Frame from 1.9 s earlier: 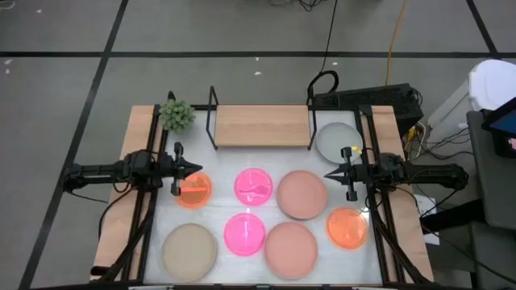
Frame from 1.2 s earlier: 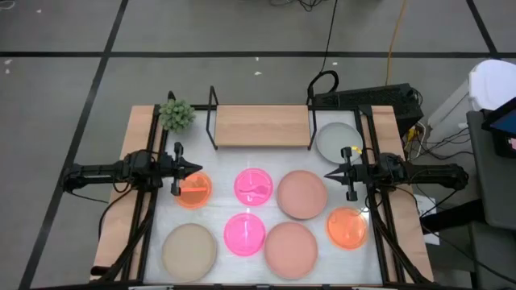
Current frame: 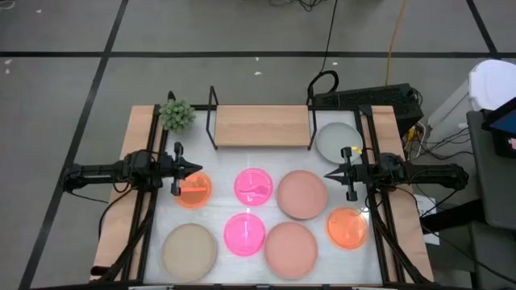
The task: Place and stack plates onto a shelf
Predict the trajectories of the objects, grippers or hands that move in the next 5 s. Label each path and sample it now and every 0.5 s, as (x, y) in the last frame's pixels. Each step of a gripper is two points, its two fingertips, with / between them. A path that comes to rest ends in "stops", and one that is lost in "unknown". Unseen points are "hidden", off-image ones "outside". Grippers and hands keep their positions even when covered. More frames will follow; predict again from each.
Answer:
robot's left gripper: (203, 168)/(203, 169) (203, 168)/(203, 169) (203, 168)/(203, 169) (203, 168)/(203, 169) (203, 168)/(203, 169) (203, 168)/(203, 169) (203, 168)/(203, 169) (199, 164)/(199, 165) (187, 150)/(187, 151) (209, 162)/(209, 163) (227, 175)/(227, 176)
robot's right gripper: (324, 177)/(324, 177) (324, 177)/(324, 177) (324, 177)/(324, 177) (325, 176)/(325, 176) (328, 164)/(328, 164) (319, 157)/(319, 157) (314, 154)/(314, 154) (311, 157)/(311, 157) (307, 164)/(307, 164) (311, 181)/(311, 181) (314, 206)/(314, 202)

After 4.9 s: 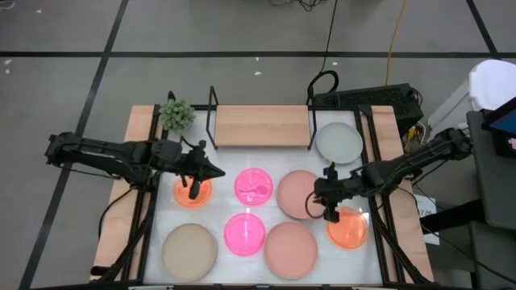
large salmon plate: (302, 194) (302, 194) (302, 194) (303, 194) (301, 193) (290, 191) (284, 190) stops
robot's left gripper: (226, 174)/(226, 175) (226, 177)/(226, 178) (226, 180)/(226, 181) (234, 180)/(234, 181) (239, 182)/(239, 183) (240, 176)/(239, 181) (250, 195)/(247, 203) (261, 201)/(255, 213) (260, 199)/(257, 205) (261, 202)/(260, 204) (261, 204)/(261, 204)
robot's right gripper: (314, 202)/(314, 199) (316, 219)/(314, 212) (315, 222)/(313, 215) (314, 219)/(312, 215) (312, 214)/(312, 214) (304, 211)/(304, 211) (295, 209)/(295, 209) stops

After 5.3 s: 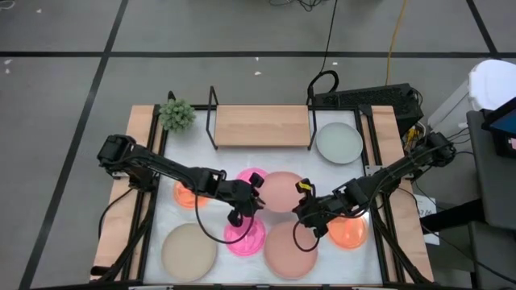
large salmon plate: (281, 192) (283, 190) (285, 188) (287, 187) (289, 187) (288, 189) (285, 193) (285, 194) (285, 194) (278, 178) (268, 133)
small translucent hot pink plate: (253, 187) (252, 188) (250, 189) (249, 190) (247, 190) (244, 190) stops
robot's left gripper: (265, 203)/(262, 207) (268, 204)/(264, 210) (267, 204)/(264, 210) (268, 204)/(265, 210) (269, 204)/(265, 210) (269, 202)/(266, 208) (267, 203)/(261, 211) (264, 210)/(264, 211) (265, 210)/(264, 210) (261, 195)/(260, 195) (260, 155)/(260, 155)
robot's right gripper: (293, 210)/(293, 210) (293, 210)/(293, 210) (303, 210)/(303, 208) (307, 209)/(304, 202) (305, 203)/(305, 202) (301, 210)/(301, 210) (298, 215)/(298, 215) (296, 217)/(295, 216) (287, 231)/(283, 220) (295, 225)/(291, 211) (296, 222)/(294, 208)

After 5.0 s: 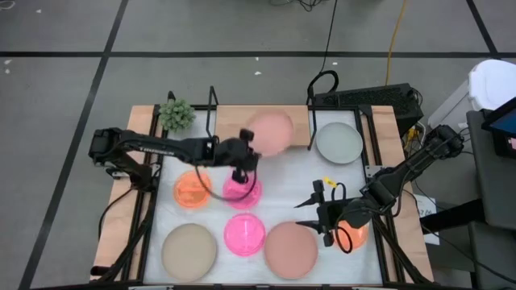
large salmon plate: (268, 133) (250, 116) (242, 115) (238, 117) (236, 120) stops
robot's left gripper: (260, 155)/(260, 155) (250, 136)/(250, 137) (244, 135)/(244, 136) (242, 137)/(242, 138) (239, 139)/(239, 141) (241, 140)/(241, 142) (242, 141)/(242, 143) (242, 141)/(243, 145) (246, 168)/(246, 172) (229, 202)/(229, 206) (226, 207)/(225, 211)

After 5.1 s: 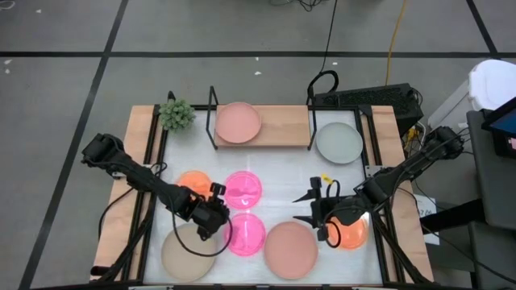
small translucent hot pink plate: (243, 190) (243, 190) (243, 190) (243, 190) (243, 189) (245, 187) (250, 188) (253, 191) (256, 193) (258, 196) (260, 194)
robot's left gripper: (226, 207)/(225, 212) (223, 200)/(221, 204) (225, 196)/(223, 200) (227, 192)/(223, 199) (226, 196)/(224, 198) (228, 198)/(228, 198) (233, 199)/(233, 199) (238, 202)/(238, 202) stops
robot's right gripper: (293, 216)/(292, 203) (293, 216)/(292, 203) (293, 216)/(292, 203) (293, 216)/(292, 203) (293, 216)/(292, 203) (293, 216)/(292, 203) (290, 216)/(289, 203) (281, 220)/(278, 208) (280, 210)/(277, 203) (277, 206)/(275, 203) (277, 207)/(276, 206)

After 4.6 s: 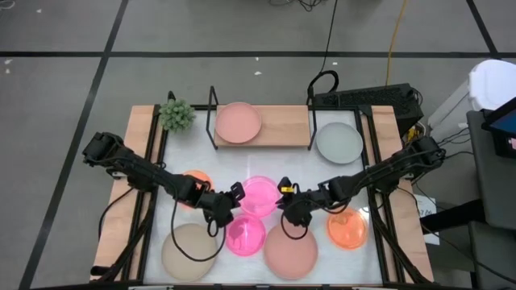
small translucent hot pink plate: (259, 197) (260, 194) (262, 191) (263, 187) (261, 179) (262, 163) (266, 143) (273, 125) (280, 122) stops
robot's left gripper: (239, 204)/(239, 204) (242, 200)/(242, 200) (246, 200)/(245, 201) (251, 195)/(245, 203) (252, 180)/(251, 196) (237, 175)/(239, 191) (234, 173)/(238, 188) (233, 176)/(238, 191) stops
robot's right gripper: (277, 205)/(275, 203) (277, 207)/(276, 206) (277, 207)/(277, 207) (276, 203)/(276, 203) (272, 197)/(272, 197) (271, 179)/(271, 179) (273, 159)/(273, 159) (279, 140)/(279, 140) (285, 136)/(285, 136) stops

